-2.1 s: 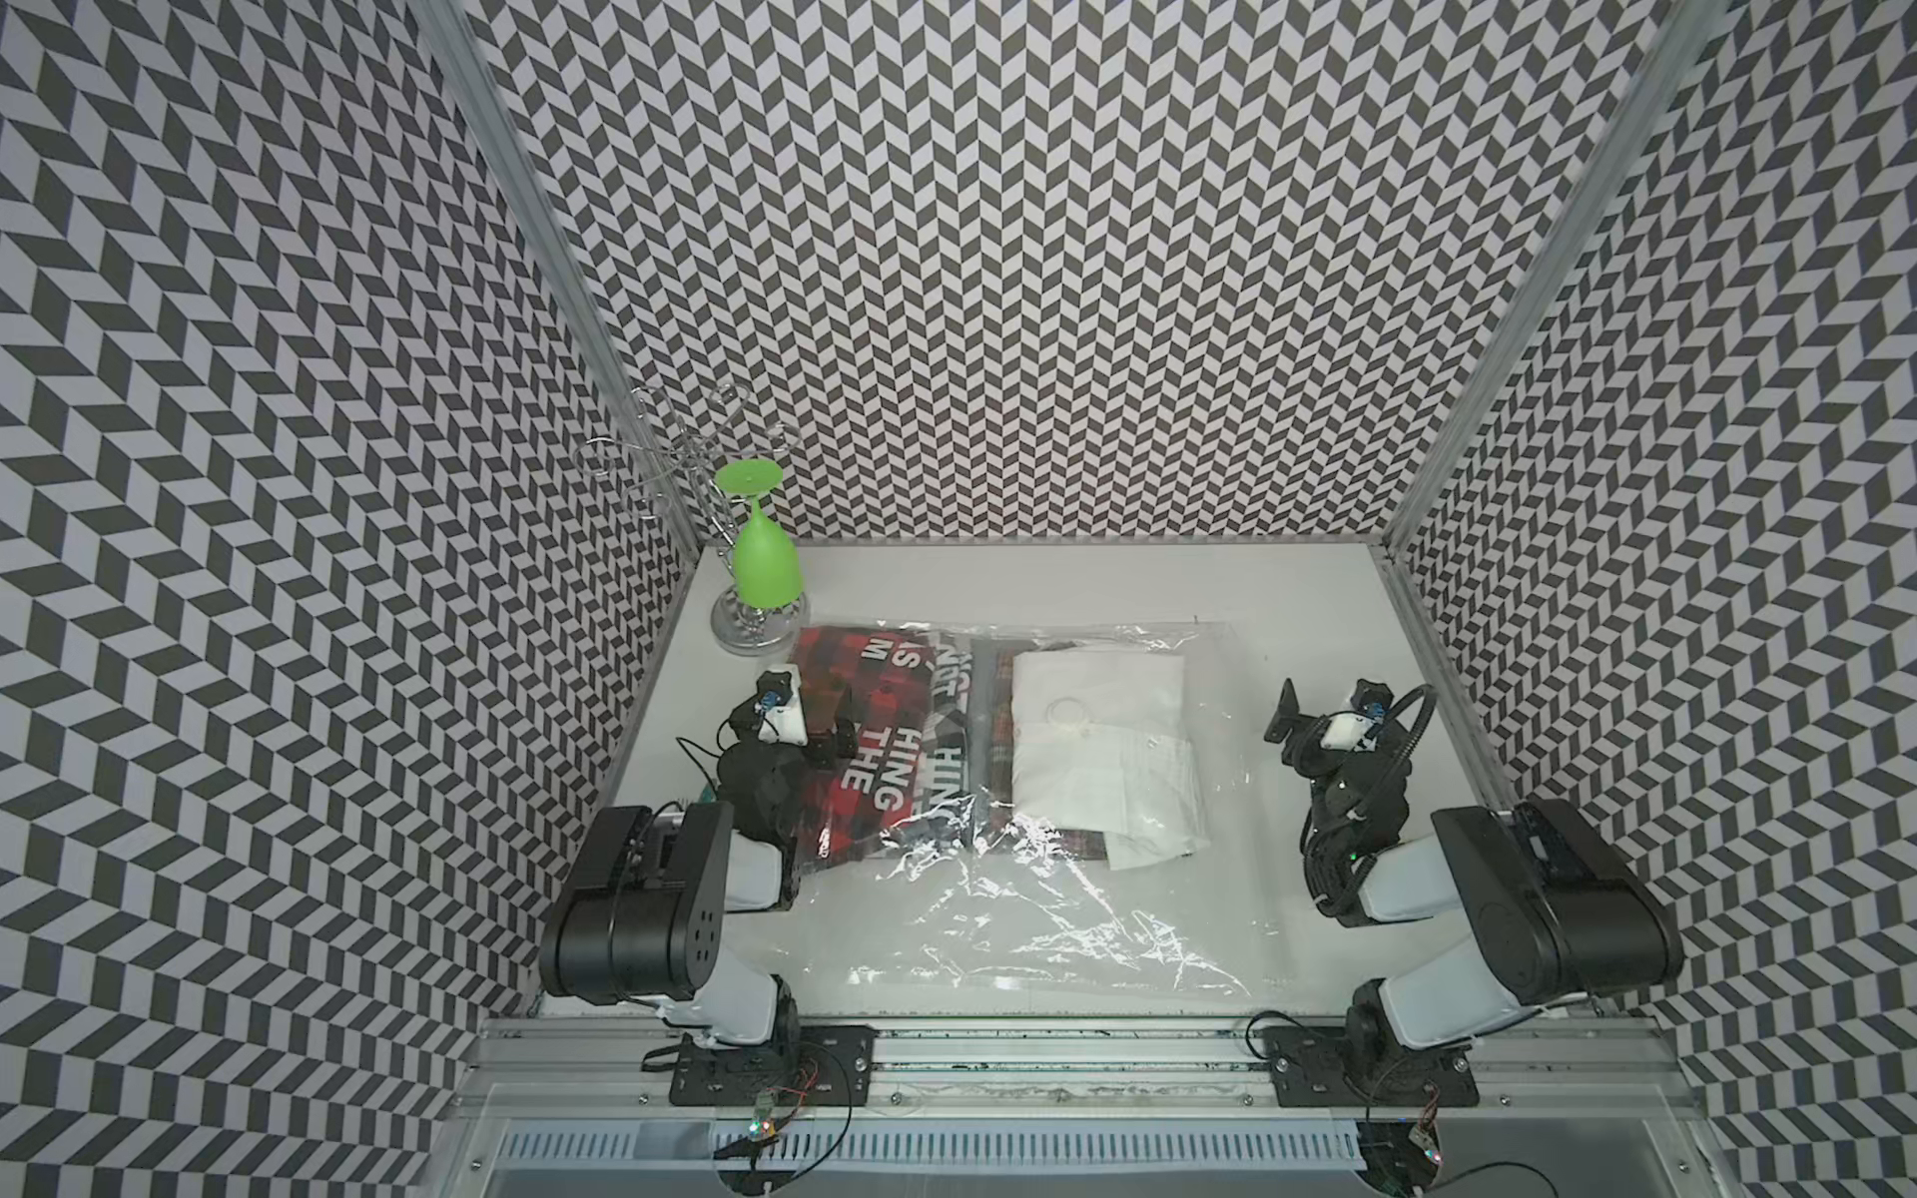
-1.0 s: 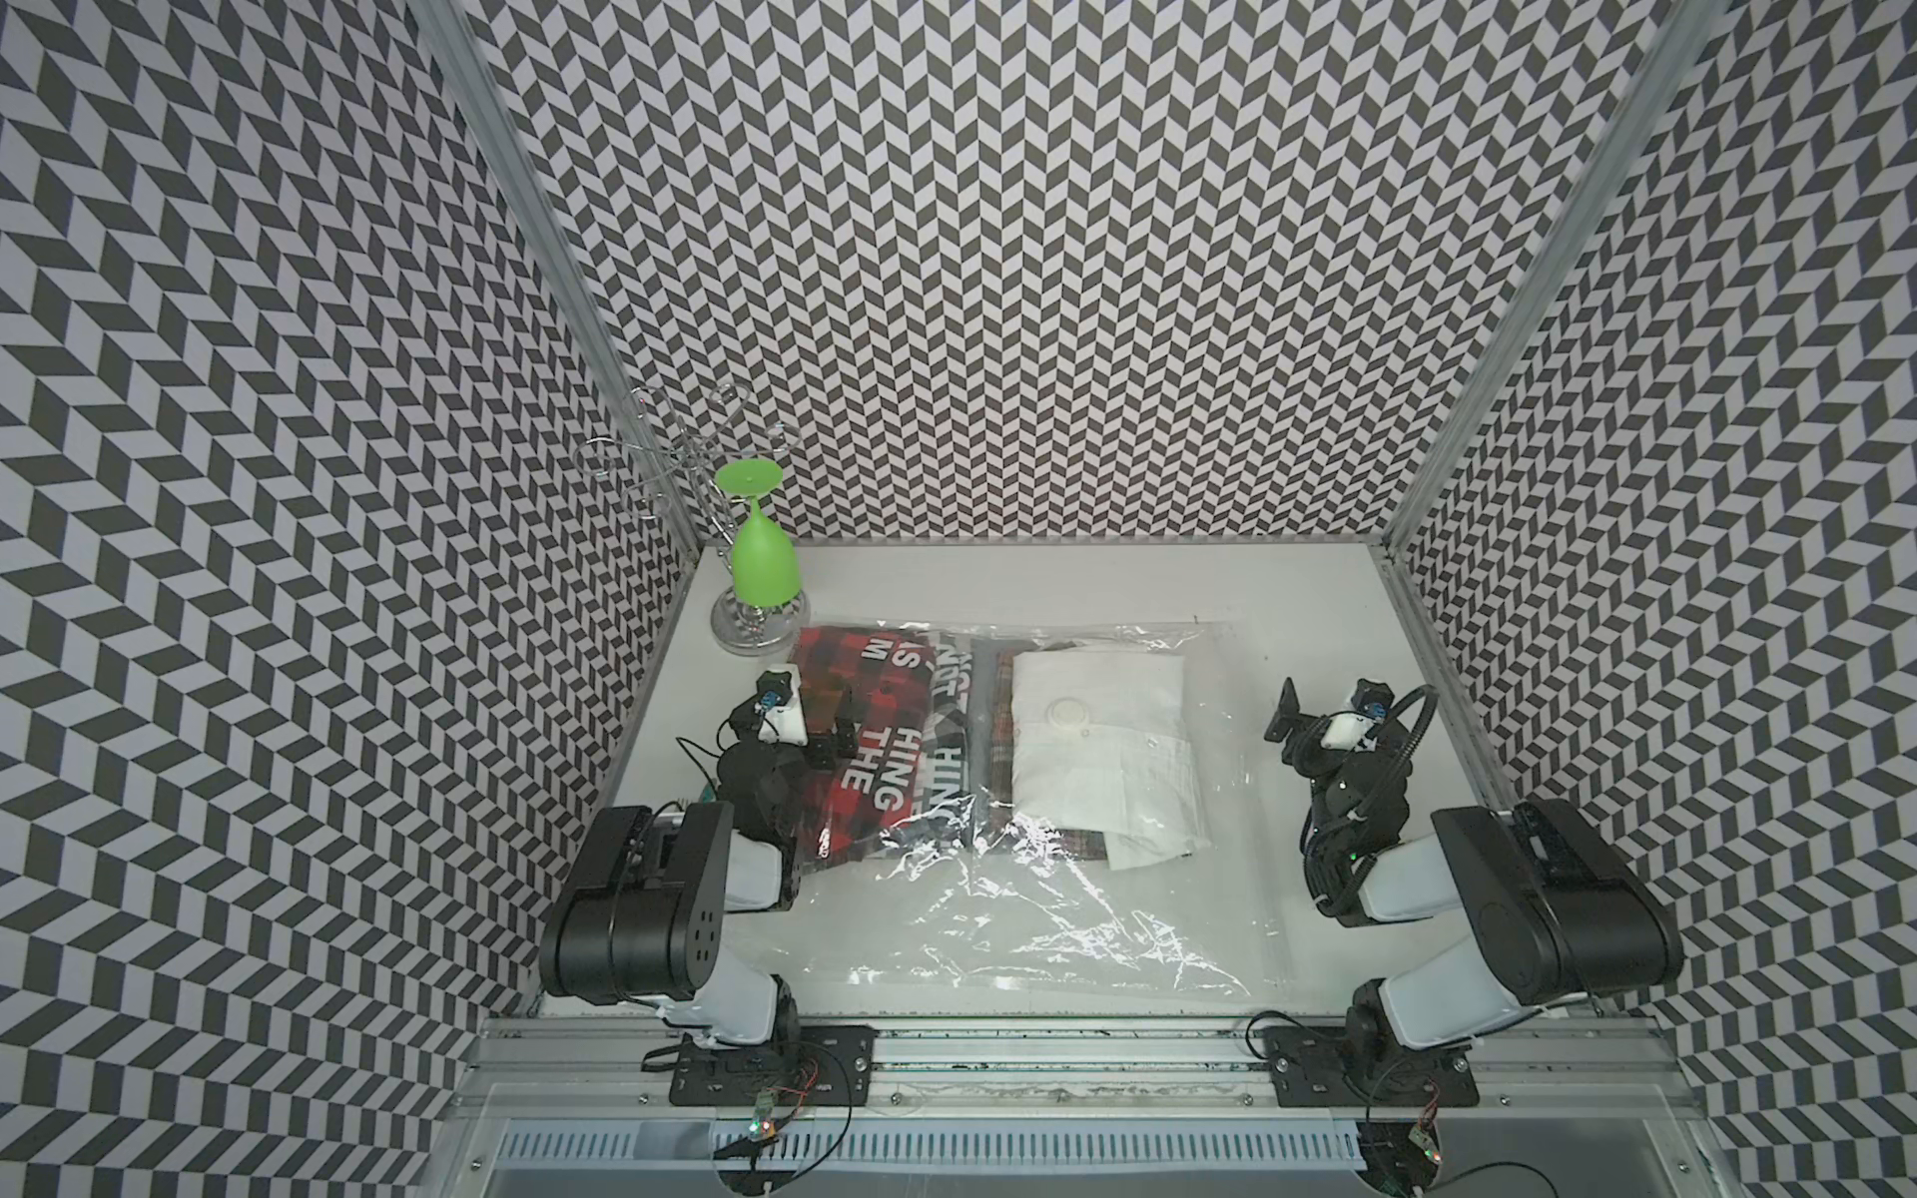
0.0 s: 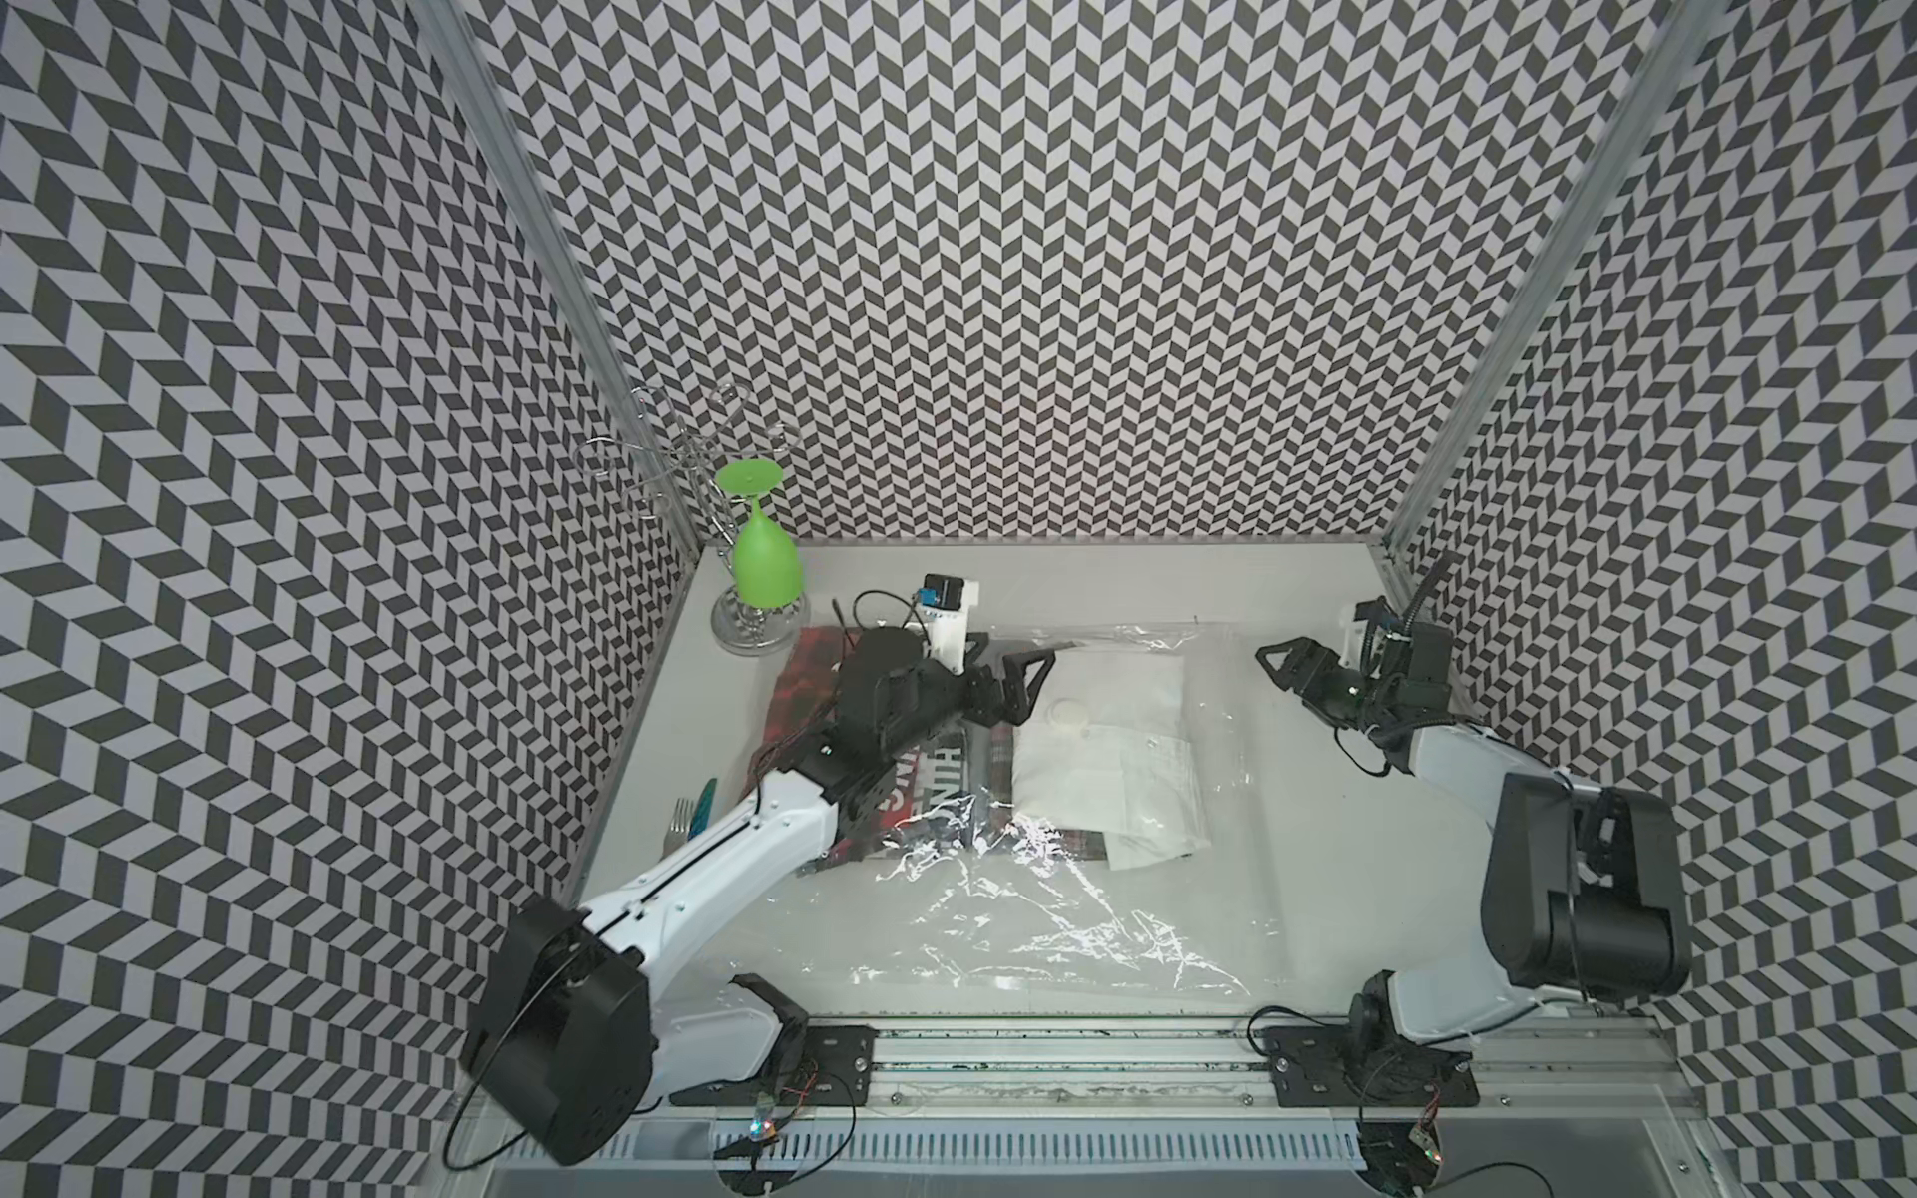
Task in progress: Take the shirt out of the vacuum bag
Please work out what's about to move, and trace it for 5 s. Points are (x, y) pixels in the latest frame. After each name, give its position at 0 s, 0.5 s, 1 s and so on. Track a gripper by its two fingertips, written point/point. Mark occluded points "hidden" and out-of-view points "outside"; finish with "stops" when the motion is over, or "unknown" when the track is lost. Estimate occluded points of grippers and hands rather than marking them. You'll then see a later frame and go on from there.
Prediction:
left gripper: (1057, 650)/(1024, 716) (1078, 650)/(1102, 689) (1087, 641)/(1114, 680) (1126, 614)/(1153, 653) (1177, 633)/(1200, 676) (1227, 652)/(1246, 699) (1241, 681)/(1251, 728) (1220, 697)/(1220, 742) (1207, 695)/(1193, 737) (1176, 696)/(1166, 737) (1145, 697)/(1139, 737)
right gripper: (1255, 650)/(1261, 659) (1231, 692)/(1252, 722) (1231, 725)/(1249, 749) (1201, 770)/(1207, 779) (1205, 787)/(1211, 796) (1209, 805)/(1215, 814) (1203, 810)/(1209, 819) (1196, 802)/(1202, 811) (1185, 784)/(1191, 793) (1178, 765)/(1184, 774) (1171, 746)/(1177, 755)

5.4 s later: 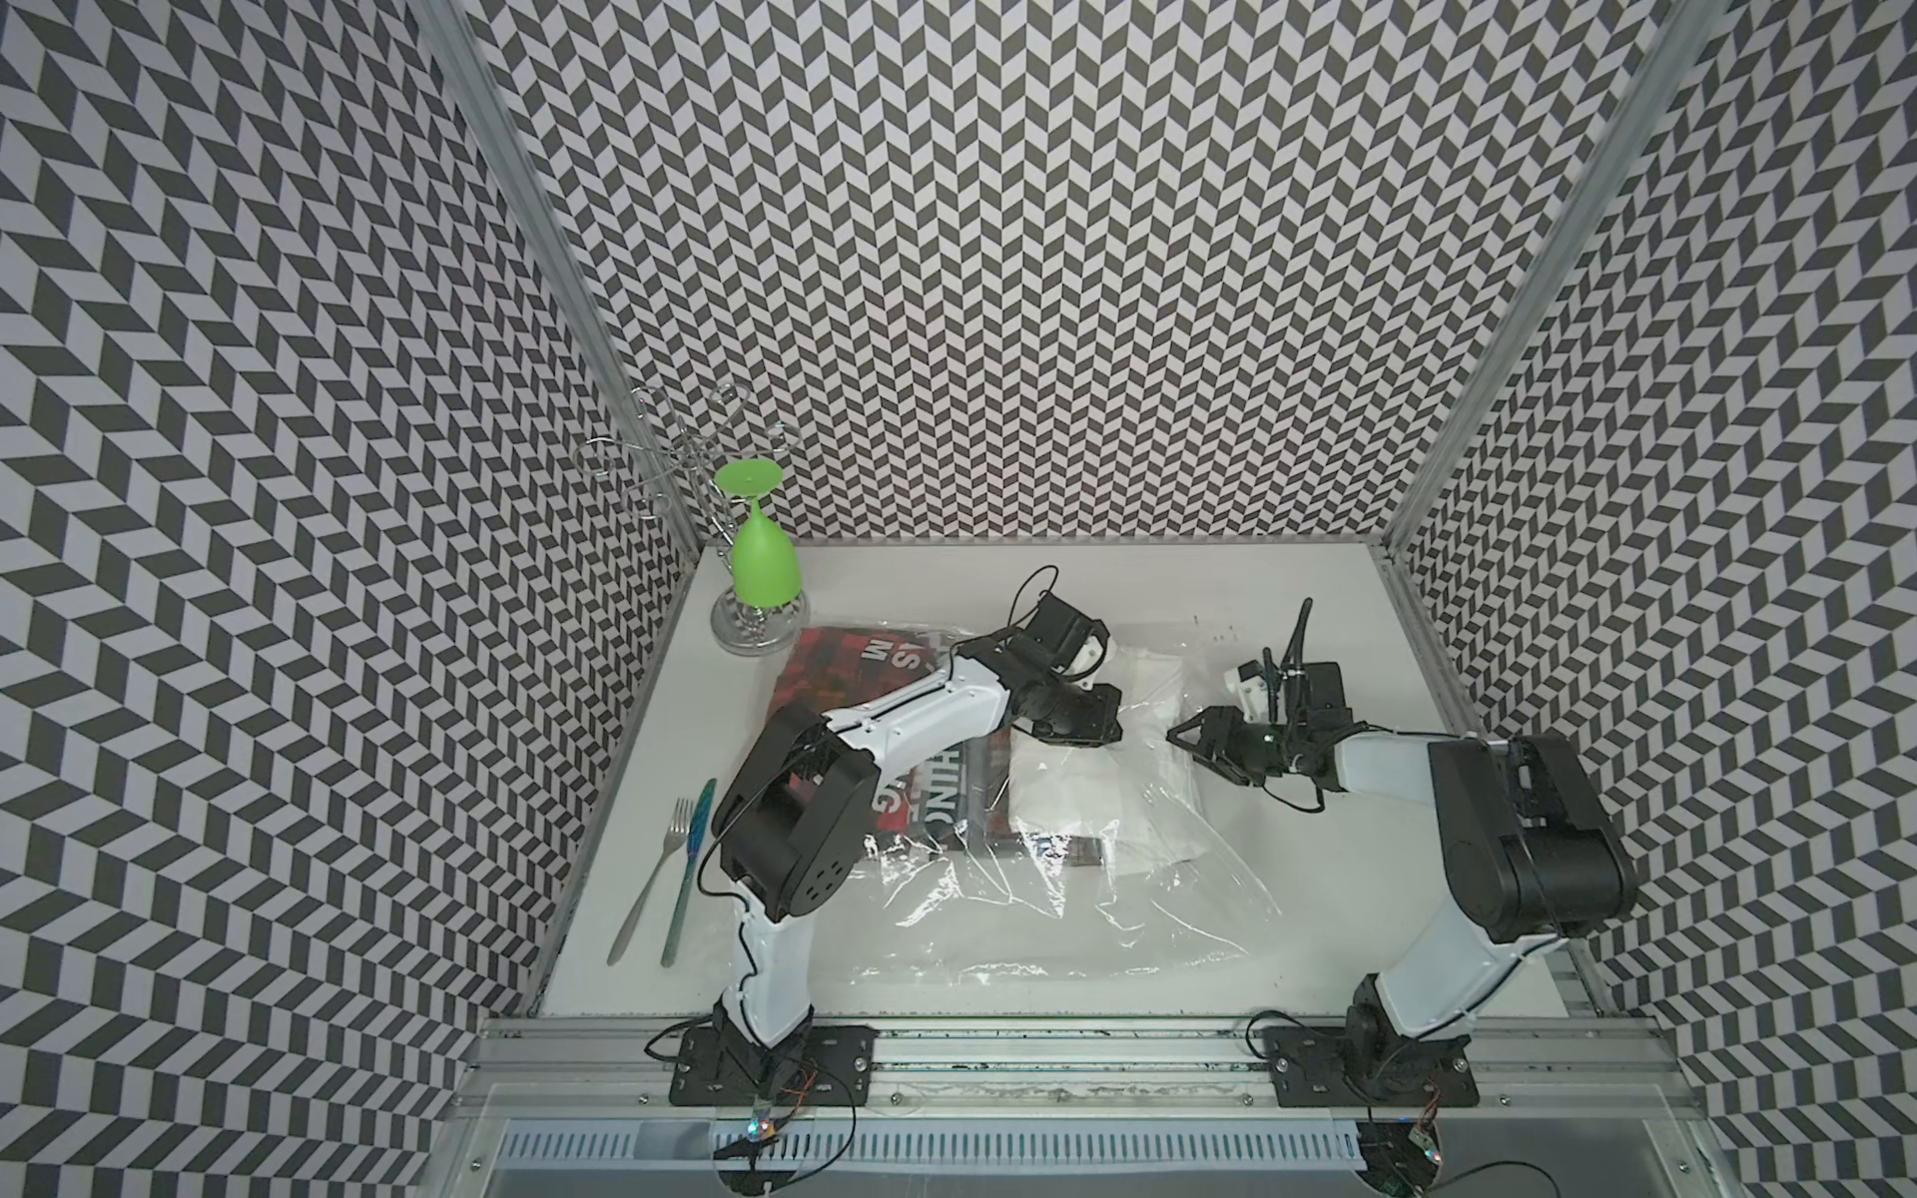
white folded shirt: (1099, 755) (1102, 760) (1108, 761) (1132, 758) (1147, 758) (1174, 758) (1202, 759) (1221, 763) (1240, 767) (1279, 773) (1273, 772)
clear plastic vacuum bag: (997, 800) (995, 800) (988, 797) (979, 791) (977, 791) (977, 790) (976, 787) (975, 786) (973, 785) (962, 782) (949, 777)
left gripper: (1120, 698)/(1117, 737) (1118, 705)/(1112, 747) (1099, 689)/(1102, 728) (1072, 665)/(1081, 707) (1075, 665)/(1087, 707) (1073, 674)/(1086, 715) (1066, 674)/(1077, 713) (1063, 676)/(1072, 713) (1060, 677)/(1066, 713) (1045, 677)/(1048, 713) (1024, 664)/(1026, 700)
right gripper: (1165, 731)/(1171, 740) (1160, 736)/(1166, 742) (1165, 722)/(1171, 731) (1177, 704)/(1180, 710) (1183, 683)/(1186, 692) (1211, 680)/(1214, 686) (1234, 674)/(1237, 680) (1264, 687)/(1269, 693) (1294, 701)/(1300, 707) (1339, 716)/(1342, 722) (1340, 745)/(1346, 761)

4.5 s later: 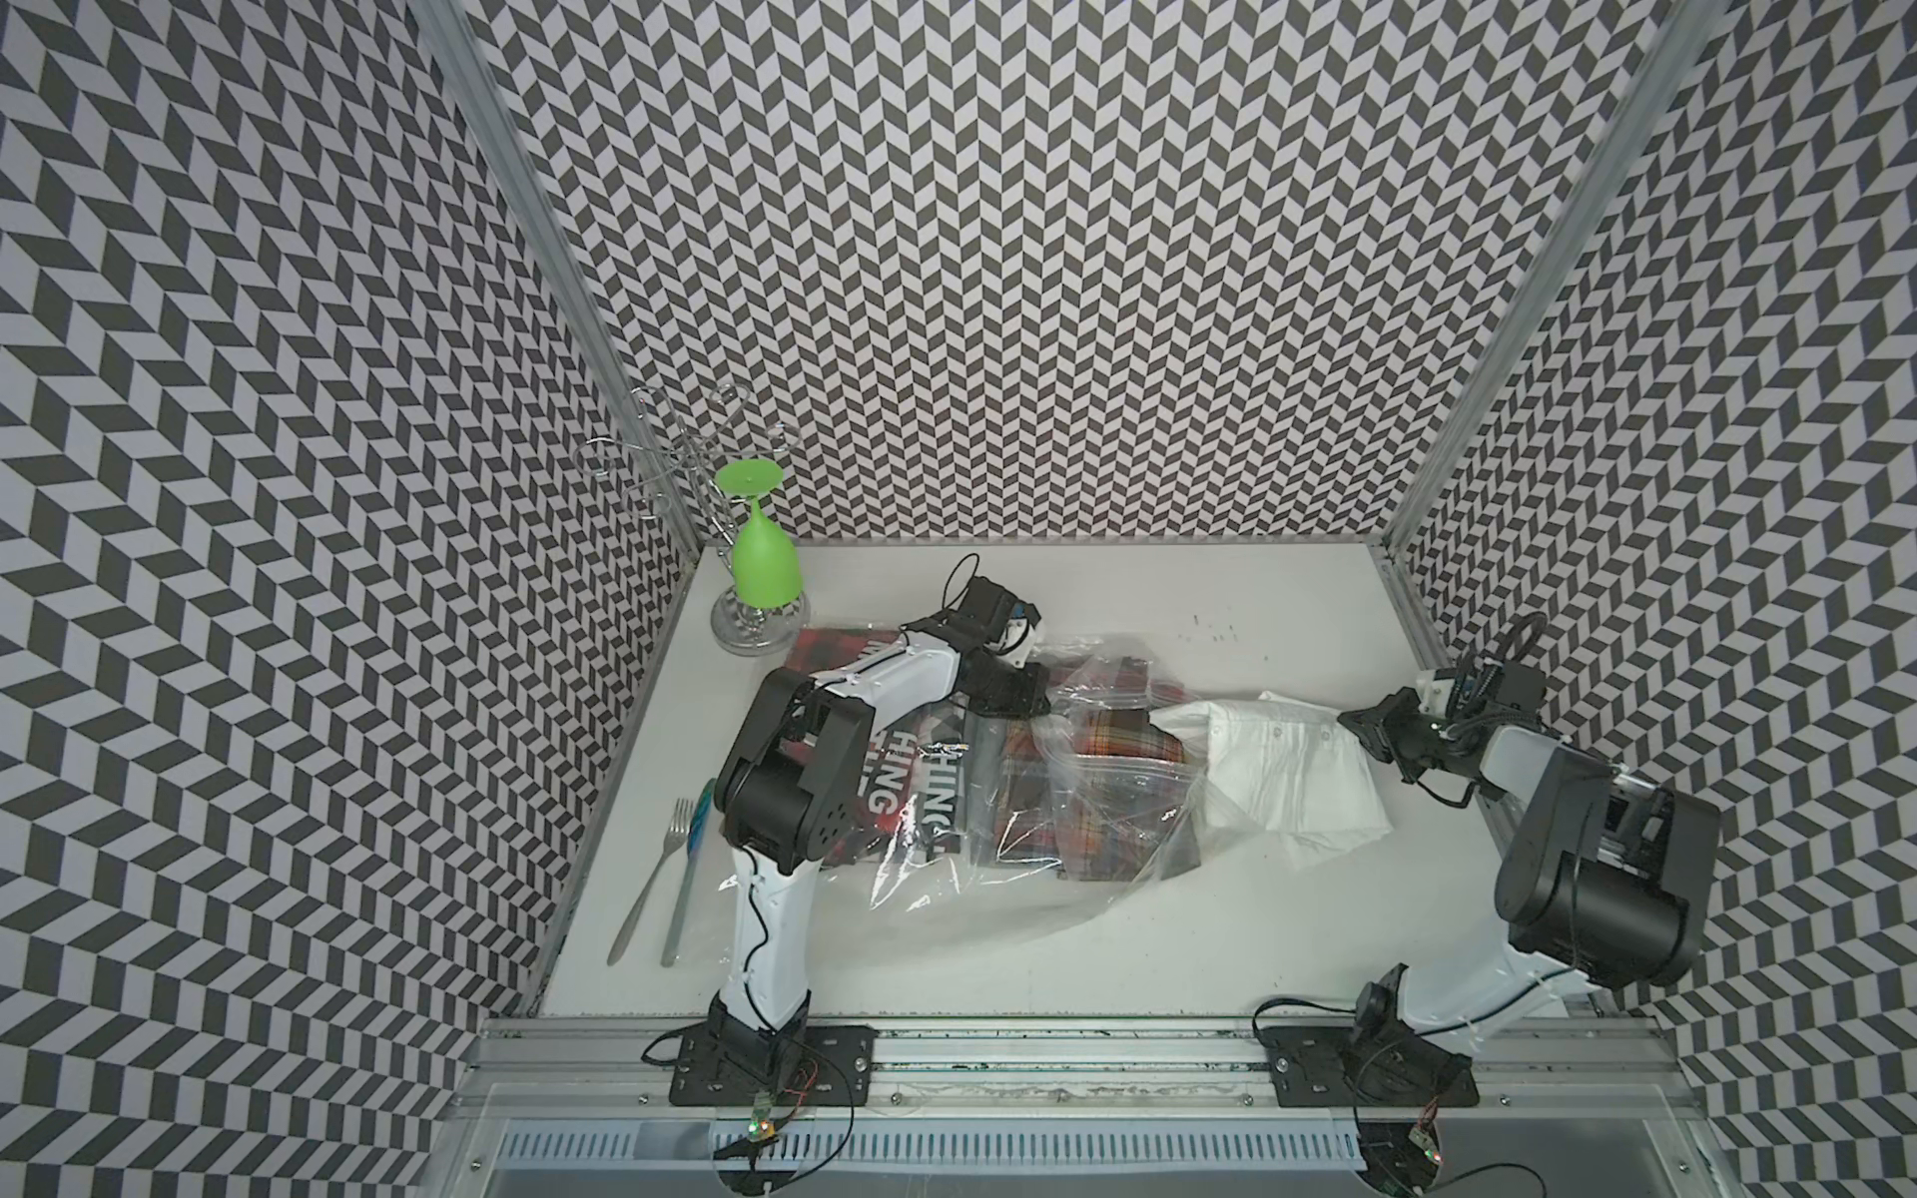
grey and orange plaid shirt: (1078, 767) (1063, 758) (1048, 750) (1037, 742) stops
left gripper: (1045, 677)/(1048, 713) (1024, 664)/(1026, 700) (1003, 651)/(1003, 687) (987, 638)/(988, 674) (996, 620)/(1001, 659) (1000, 617)/(1006, 656) (1000, 626)/(1006, 665) (998, 631)/(1006, 670) (997, 635)/(1006, 674) (986, 647)/(997, 686) (973, 653)/(986, 689)
right gripper: (1339, 716)/(1342, 722) (1340, 745)/(1346, 761) (1341, 774)/(1351, 801) (1340, 793)/(1354, 831) (1329, 776)/(1354, 825) (1336, 763)/(1366, 814) (1324, 772)/(1351, 814) (1316, 757)/(1343, 786) (1258, 767)/(1285, 788) (1204, 797)/(1207, 851) (1192, 797)/(1198, 851)

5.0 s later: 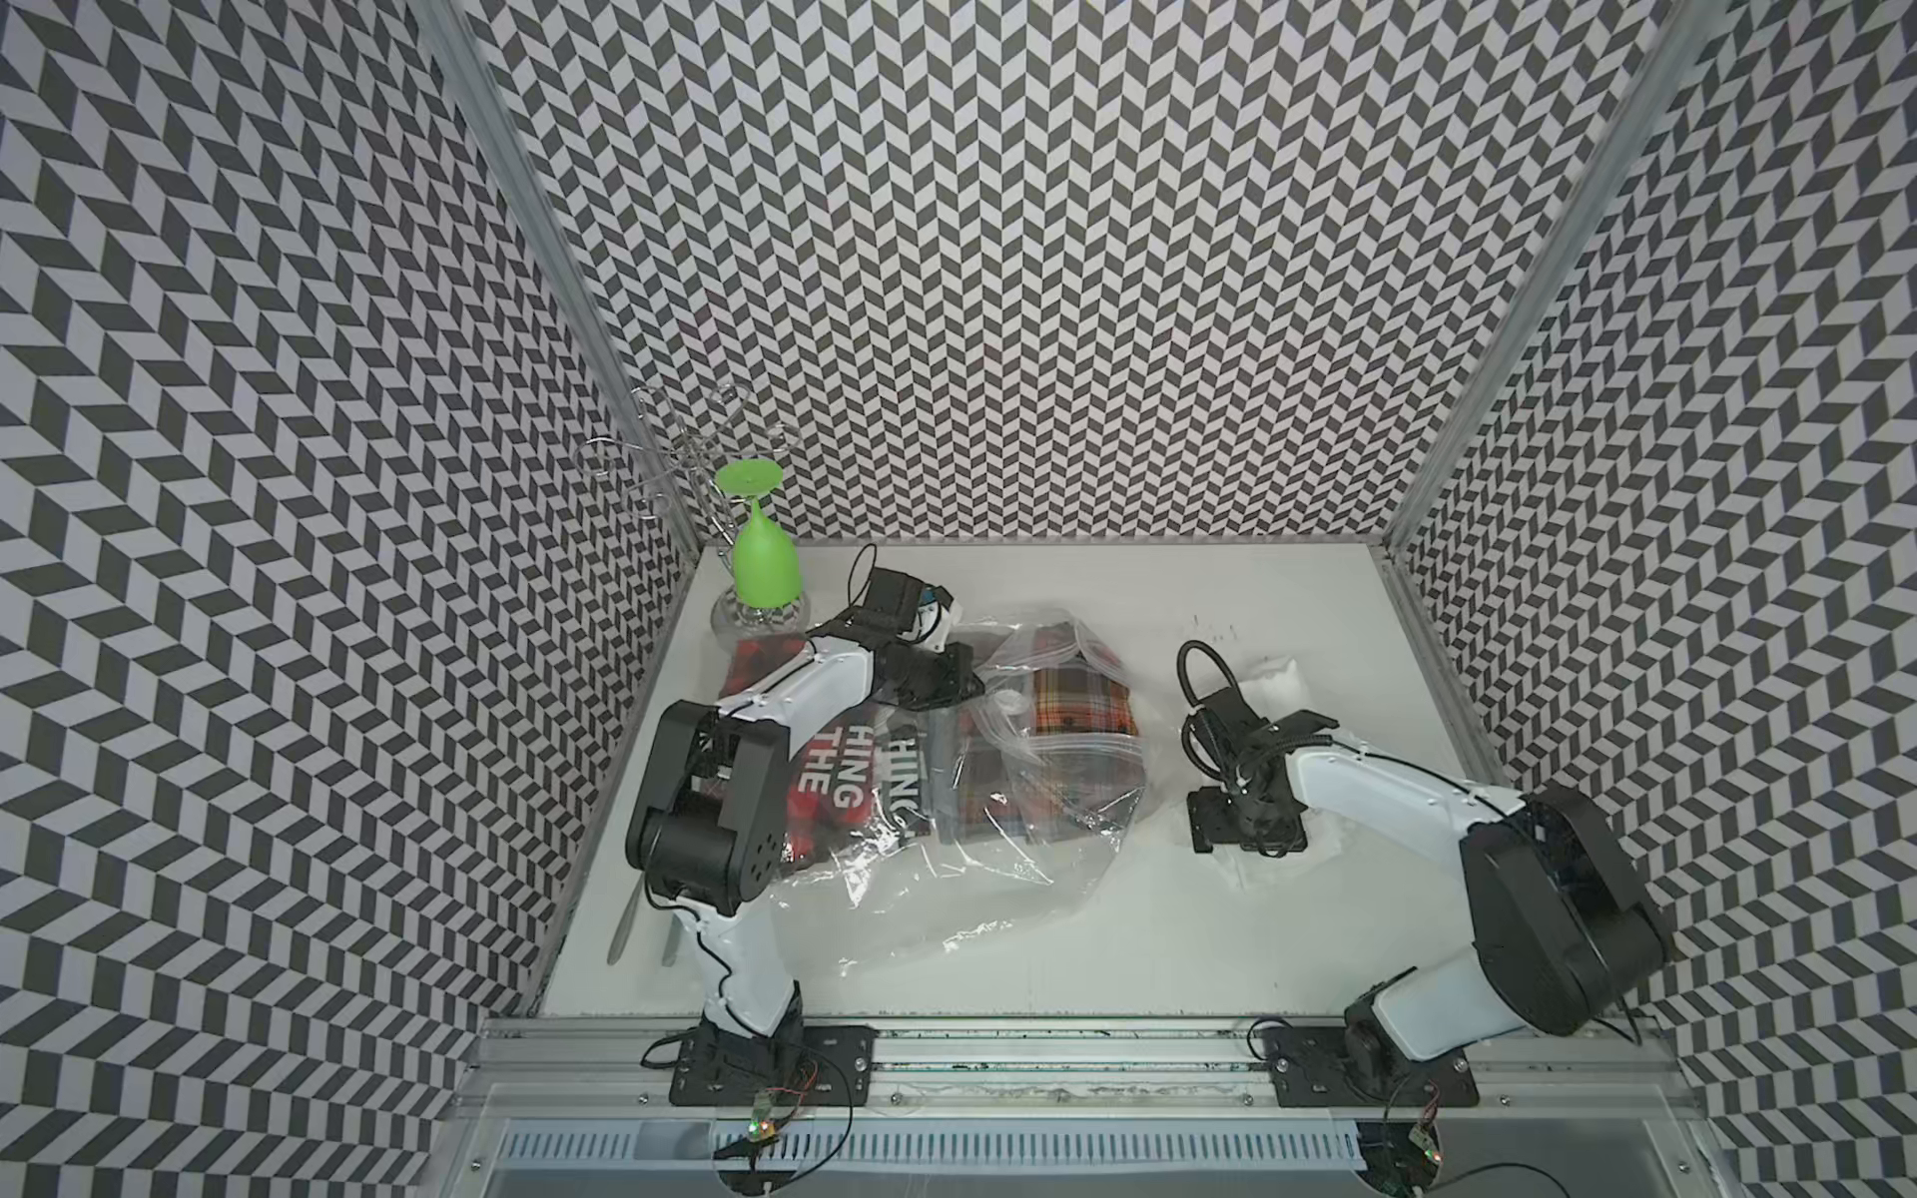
white folded shirt: (1261, 770) (1266, 764) (1270, 758) (1319, 692) (1352, 652) (1365, 626) (1348, 624) (1330, 623) (1274, 610) (1252, 632) (1301, 671)
right gripper: (1192, 797)/(1198, 851) (1201, 789)/(1206, 840) (1210, 782)/(1213, 830) (1281, 685)/(1280, 732) (1365, 596)/(1356, 637) (1369, 582)/(1363, 620) (1357, 573)/(1351, 605) (1345, 563)/(1339, 590) (1319, 563)/(1320, 579) (1323, 617)/(1326, 627) (1367, 673)/(1374, 692)

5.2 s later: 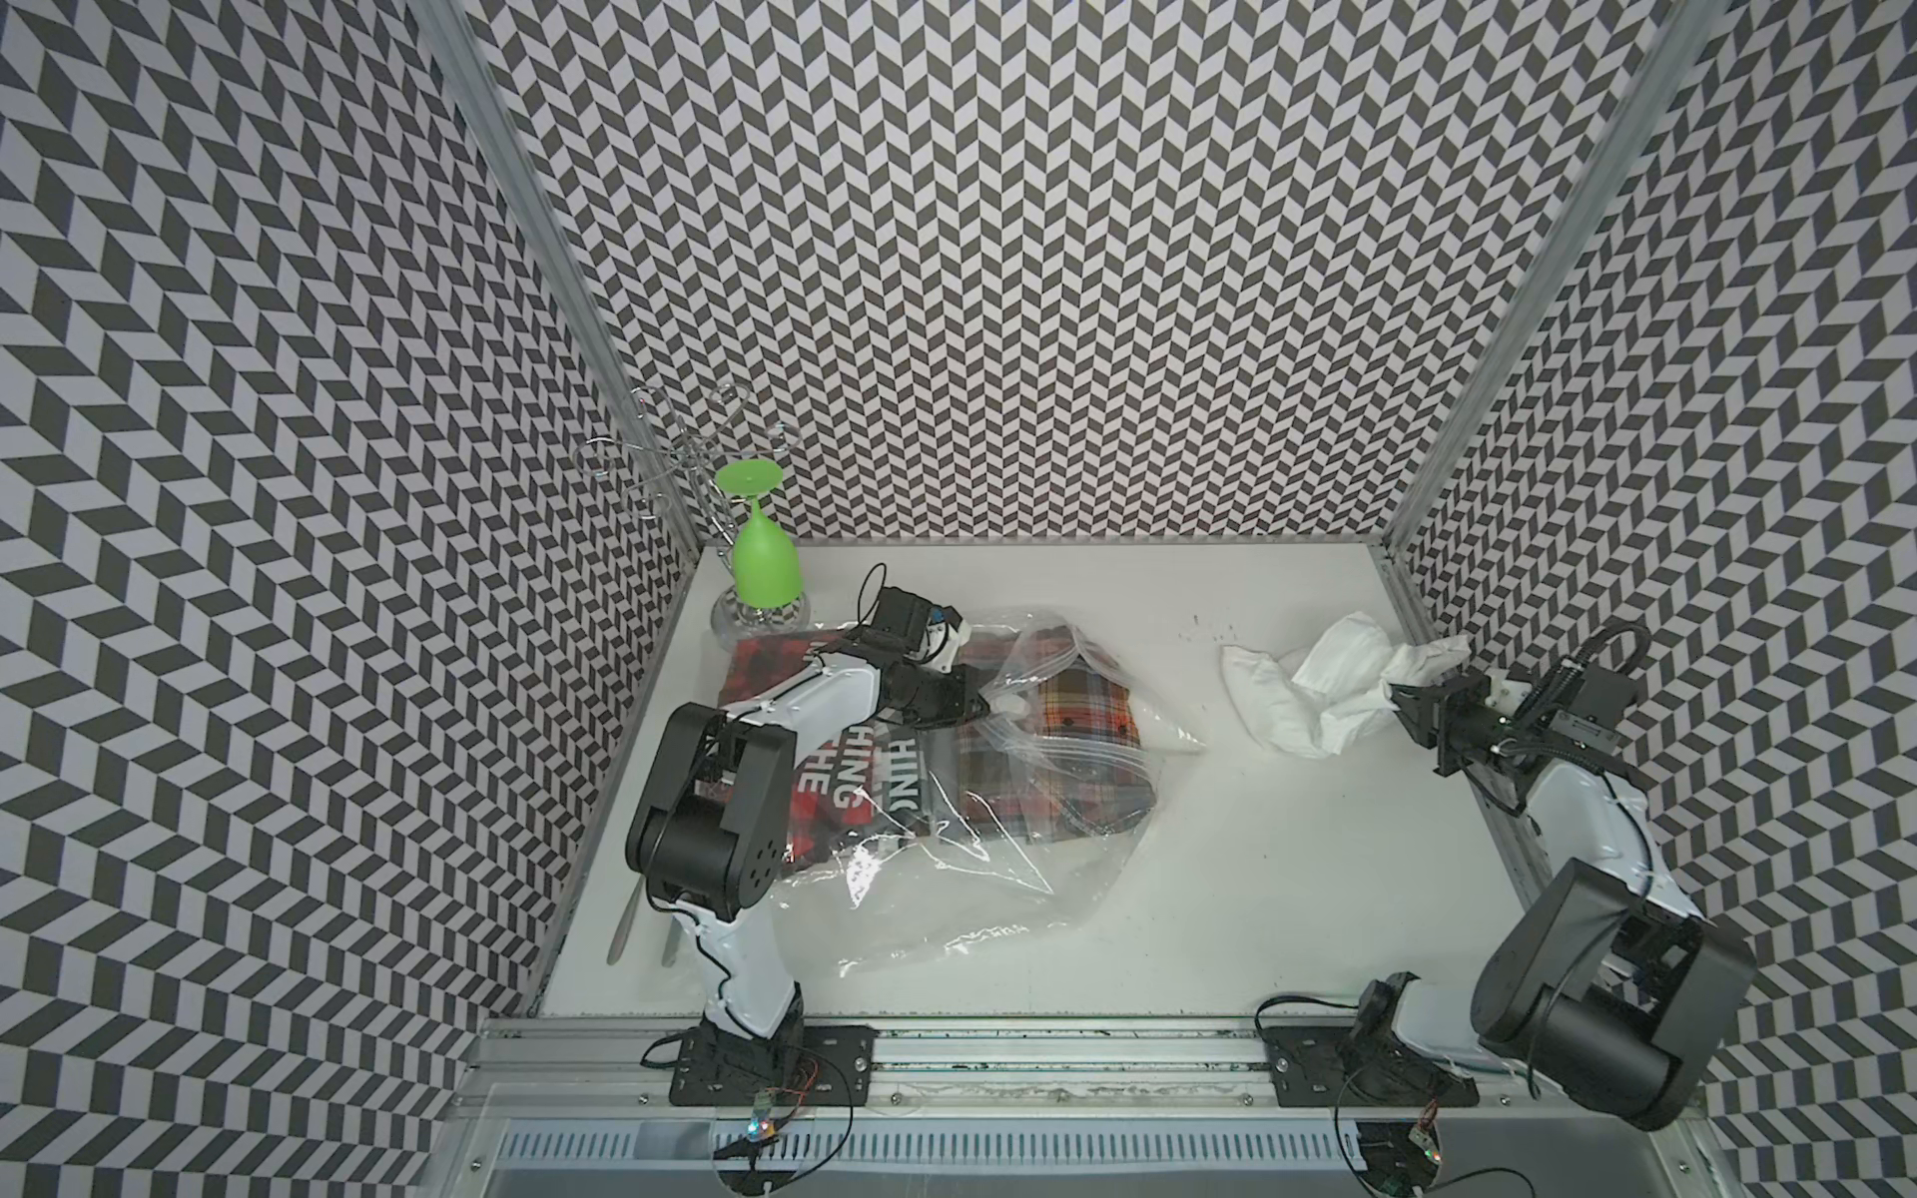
white folded shirt: (1333, 686) (1321, 686) (1317, 692) (1313, 698) (1316, 708) (1323, 719) (1322, 724) (1320, 728) (1318, 731) (1311, 705) (1305, 679)
right gripper: (1390, 686)/(1399, 713) (1354, 686)/(1363, 710) (1363, 702)/(1370, 735) (1371, 718)/(1378, 760) (1396, 734)/(1403, 784) (1431, 749)/(1439, 807) (1416, 751)/(1431, 809) (1390, 750)/(1412, 806) (1363, 749)/(1393, 803) (1331, 715)/(1358, 753) (1299, 680)/(1322, 704)

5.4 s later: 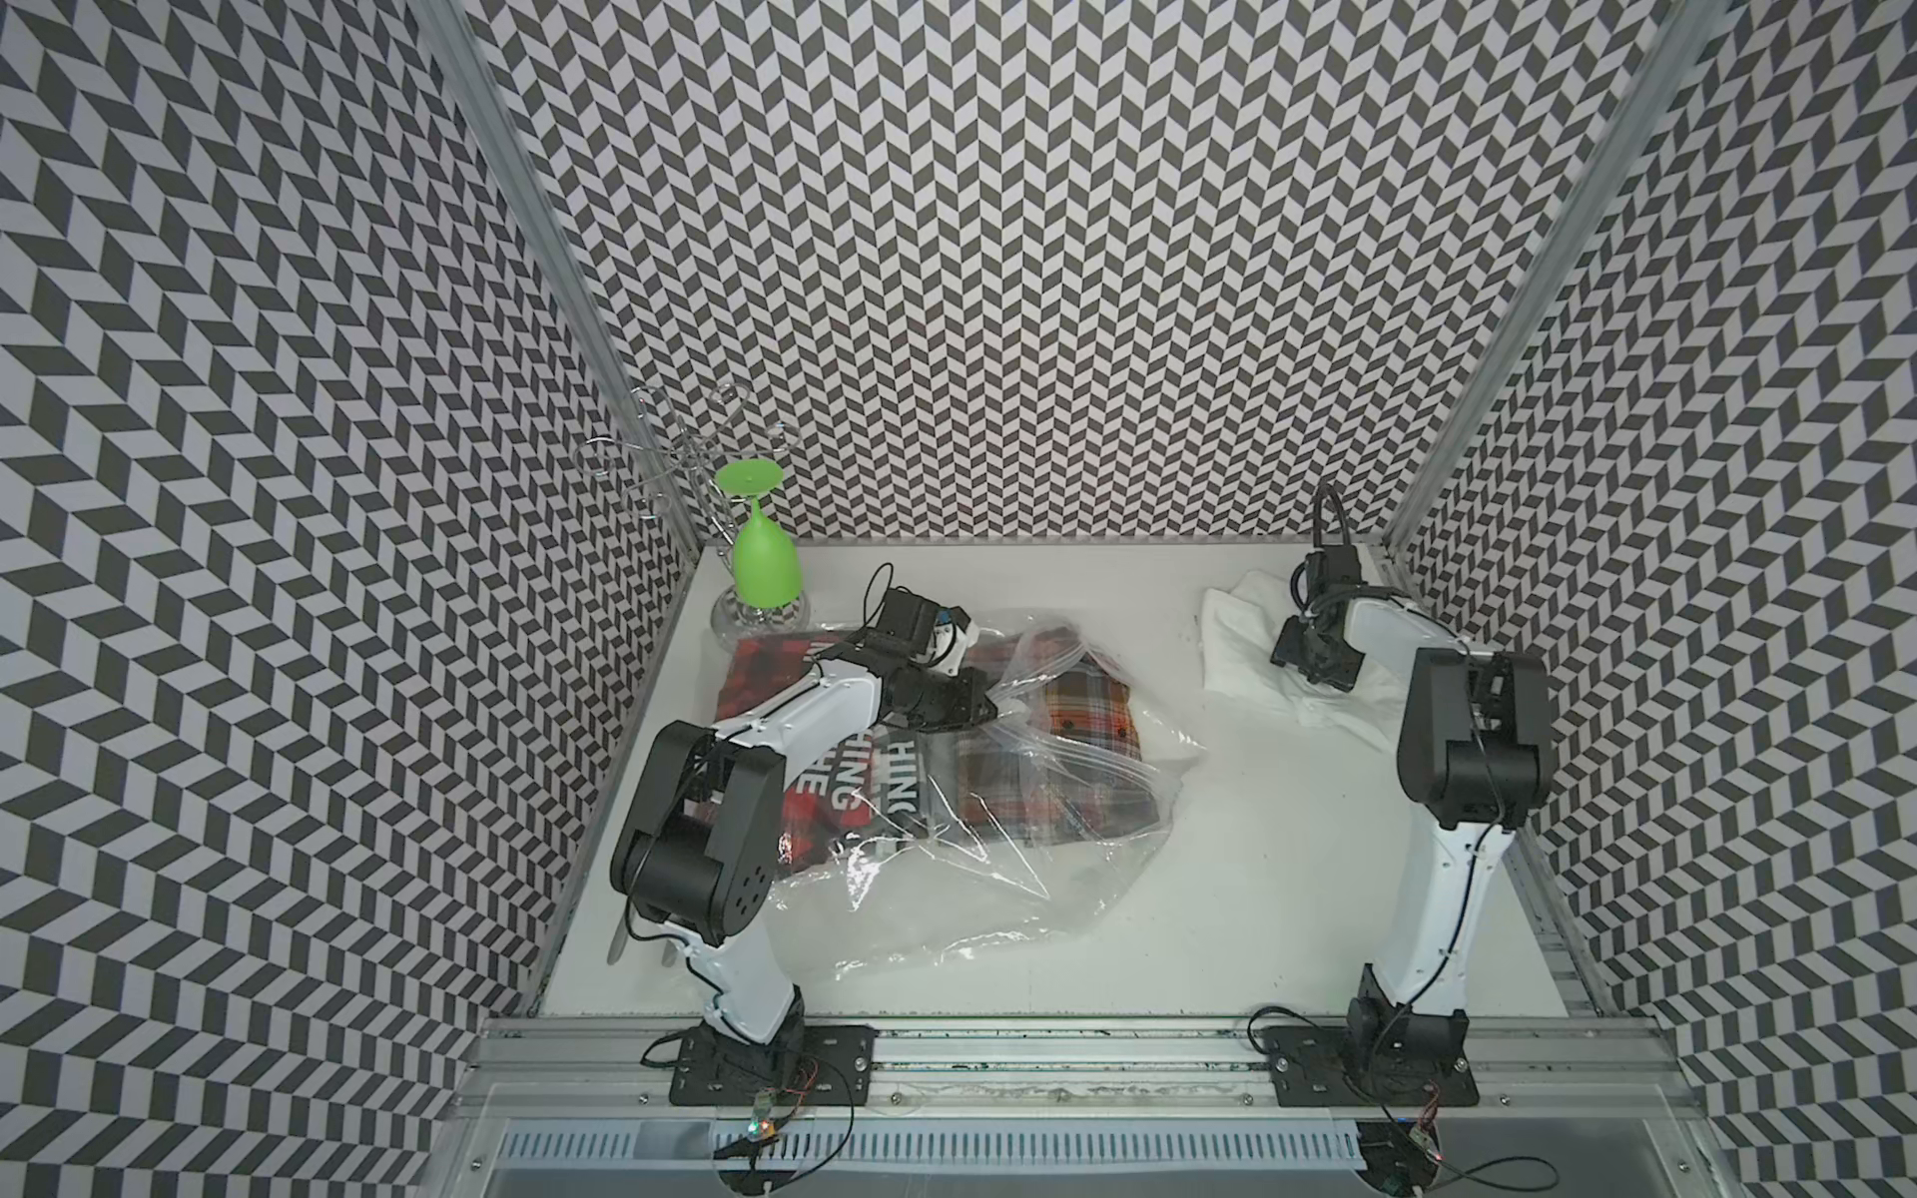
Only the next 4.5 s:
white folded shirt: (1300, 659) (1251, 618) (1237, 608) stops
left gripper: (982, 680)/(997, 713) (988, 684)/(1000, 720) (1001, 685)/(1014, 721) (1017, 669)/(1035, 702) (1024, 659)/(1044, 695) (1032, 649)/(1053, 687) (1026, 676)/(1050, 712) (1020, 700)/(1041, 736) (1020, 711)/(1041, 747) (1021, 716)/(1042, 752)
right gripper: (1273, 653)/(1294, 665) (1218, 604)/(1251, 625) (1210, 577)/(1228, 586) (1179, 642)/(1188, 651) (1158, 692)/(1165, 701) (1136, 742)/(1143, 751) (1130, 737)/(1129, 756) (1117, 751)/(1119, 762) (1111, 762)/(1116, 771) (1108, 767)/(1114, 776)

